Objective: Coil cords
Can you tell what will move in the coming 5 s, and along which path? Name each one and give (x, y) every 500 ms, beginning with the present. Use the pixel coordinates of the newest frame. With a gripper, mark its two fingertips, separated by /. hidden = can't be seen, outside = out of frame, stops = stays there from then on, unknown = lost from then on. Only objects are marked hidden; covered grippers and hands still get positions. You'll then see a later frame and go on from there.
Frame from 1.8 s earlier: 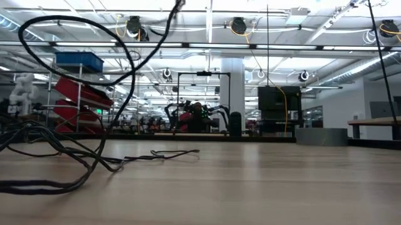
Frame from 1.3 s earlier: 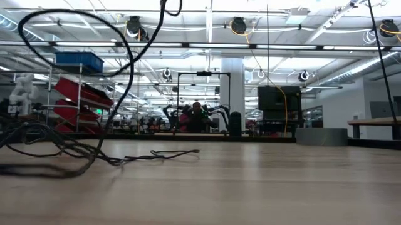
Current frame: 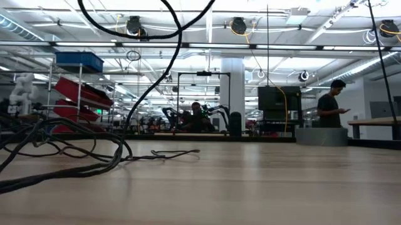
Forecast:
black cord: (90, 119) (89, 119) (90, 119) (94, 121) (104, 126) (110, 130) (124, 142) (128, 147) (170, 148) (180, 146) (181, 145)
robot's left gripper: outside outside outside outside outside (223, 28)/(223, 28) (218, 35)/(217, 35) outside outside outside outside

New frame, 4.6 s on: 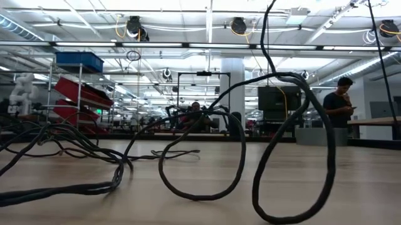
black cord: (180, 145) (181, 145) (181, 146) (182, 146) (181, 146) (181, 146) (182, 146) (182, 146) (182, 147) (178, 148) (157, 147)

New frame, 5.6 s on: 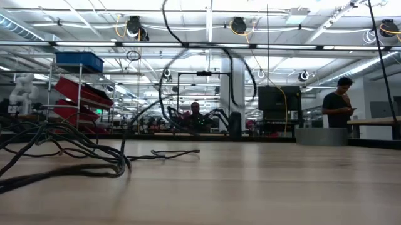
black cord: (109, 128) (76, 112) (65, 100) (67, 99) (72, 103) (85, 119) (100, 127) (114, 135) (128, 142) (131, 142) (133, 141)

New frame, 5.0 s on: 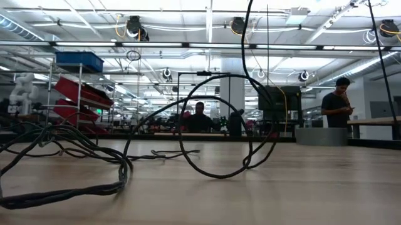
black cord: (133, 141) (133, 141) (133, 141) (135, 138) (137, 137) (137, 138) (132, 140) (112, 126) (93, 115) (88, 113) (88, 112)

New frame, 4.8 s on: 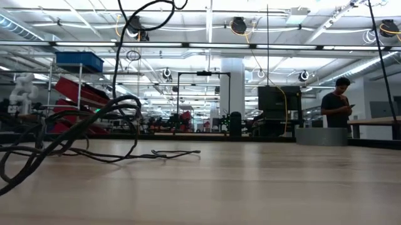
black cord: (87, 112) (88, 112) (90, 112) (91, 113) (93, 118) (104, 126) (122, 133) (123, 134) (111, 133) (103, 133) (107, 131)

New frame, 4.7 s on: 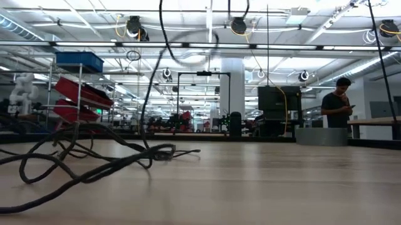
black cord: (110, 134) (106, 128) (102, 122) (101, 122) (100, 122) (102, 124) (105, 128) (118, 132) (123, 132) (122, 131) (118, 130)

